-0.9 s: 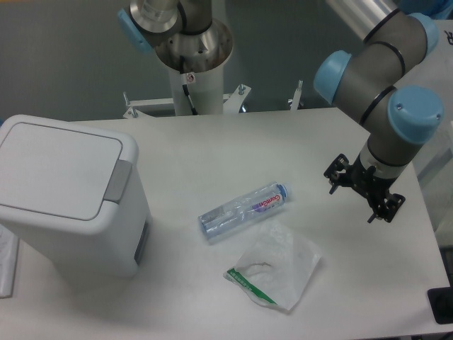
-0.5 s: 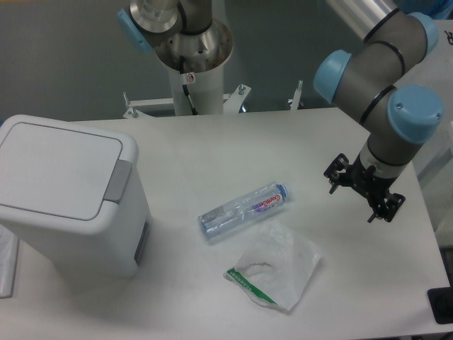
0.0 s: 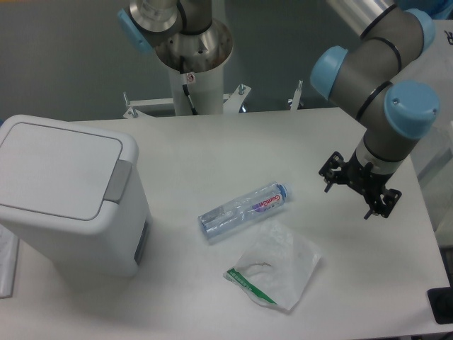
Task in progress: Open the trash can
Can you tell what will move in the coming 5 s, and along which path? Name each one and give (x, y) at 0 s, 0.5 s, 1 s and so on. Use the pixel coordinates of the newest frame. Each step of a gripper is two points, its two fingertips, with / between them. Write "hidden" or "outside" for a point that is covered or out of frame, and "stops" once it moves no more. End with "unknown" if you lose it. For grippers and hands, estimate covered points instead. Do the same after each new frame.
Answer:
white trash can lid: (58, 171) (58, 171) (58, 171) (58, 171) (58, 171) (58, 171) (58, 171) (49, 163) (22, 139) (9, 132) (8, 136)
gripper: (364, 216)/(326, 192) (355, 215)/(315, 193) (332, 217)/(288, 202) (301, 224)/(253, 214) (273, 227)/(223, 220) (218, 219)/(164, 210) (183, 200)/(130, 188) (177, 203)/(124, 191) (174, 204)/(122, 192) (174, 203)/(122, 191) (197, 201)/(143, 190)

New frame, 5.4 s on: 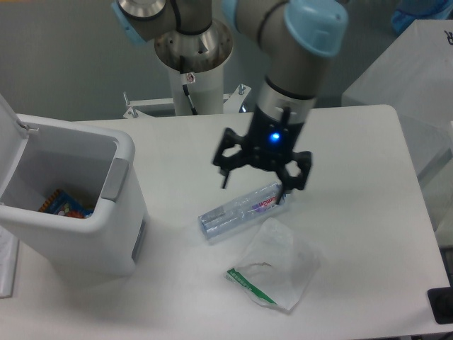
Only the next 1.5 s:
gripper: (276, 200)/(227, 187) (345, 215)/(299, 199) (376, 220)/(333, 198) (382, 220)/(341, 196)

